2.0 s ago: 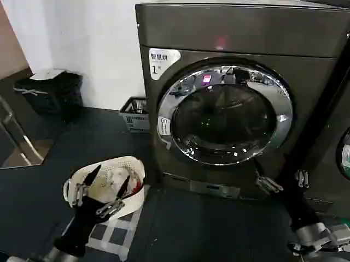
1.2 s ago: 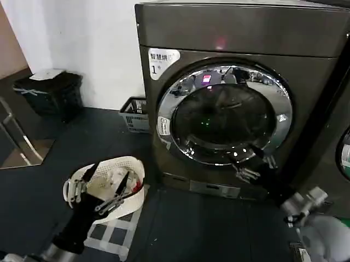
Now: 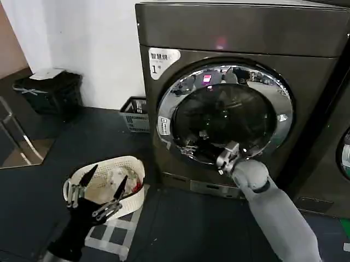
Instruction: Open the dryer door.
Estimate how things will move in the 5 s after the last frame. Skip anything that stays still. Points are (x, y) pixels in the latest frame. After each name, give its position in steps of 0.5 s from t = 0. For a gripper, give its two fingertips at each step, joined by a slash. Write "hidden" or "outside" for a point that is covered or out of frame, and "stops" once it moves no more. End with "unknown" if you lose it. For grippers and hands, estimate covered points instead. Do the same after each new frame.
round chrome and glass dryer door: (225, 115) (225, 115) (224, 116) (224, 116) (224, 119) (224, 130) (229, 141) (234, 148) (235, 150) (237, 151) (248, 159)
left gripper: (97, 164)/(127, 175) (98, 163)/(127, 175) (99, 163)/(128, 174) (101, 162)/(128, 174) (94, 159)/(121, 170) (90, 152)/(114, 161) (89, 139)/(110, 147) (103, 130)/(121, 140) (137, 140)/(153, 151) (175, 149)/(188, 165) (197, 159)/(209, 178)
right gripper: (171, 142)/(190, 129) (162, 140)/(181, 125) (159, 141)/(177, 125) (156, 141)/(172, 125) (155, 152)/(170, 132) (162, 175)/(174, 151) (183, 208)/(186, 178) (198, 222)/(198, 189) (217, 224)/(215, 191) (243, 215)/(243, 187) outside

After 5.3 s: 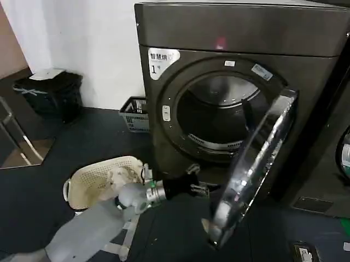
round chrome and glass dryer door: (255, 164) (279, 171) (305, 176) (328, 176) (340, 174) (345, 172) stops
left gripper: (211, 166)/(223, 186) (234, 173)/(247, 196) (261, 177)/(276, 203) (294, 178)/(310, 205) (308, 175)/(323, 201) (294, 165)/(307, 188) (292, 157)/(307, 181) (293, 150)/(310, 175) (235, 145)/(246, 171) (186, 154)/(197, 180) (142, 164)/(151, 187)

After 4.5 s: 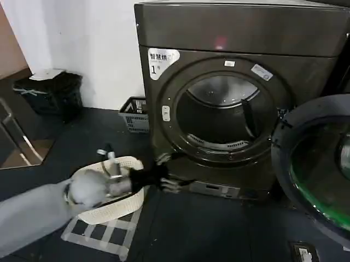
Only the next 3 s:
left gripper: (186, 154)/(197, 180) (142, 164)/(151, 187) (103, 173)/(109, 194) (86, 180)/(91, 201) (84, 180)/(89, 202) (81, 181)/(85, 203) (80, 182)/(84, 204)

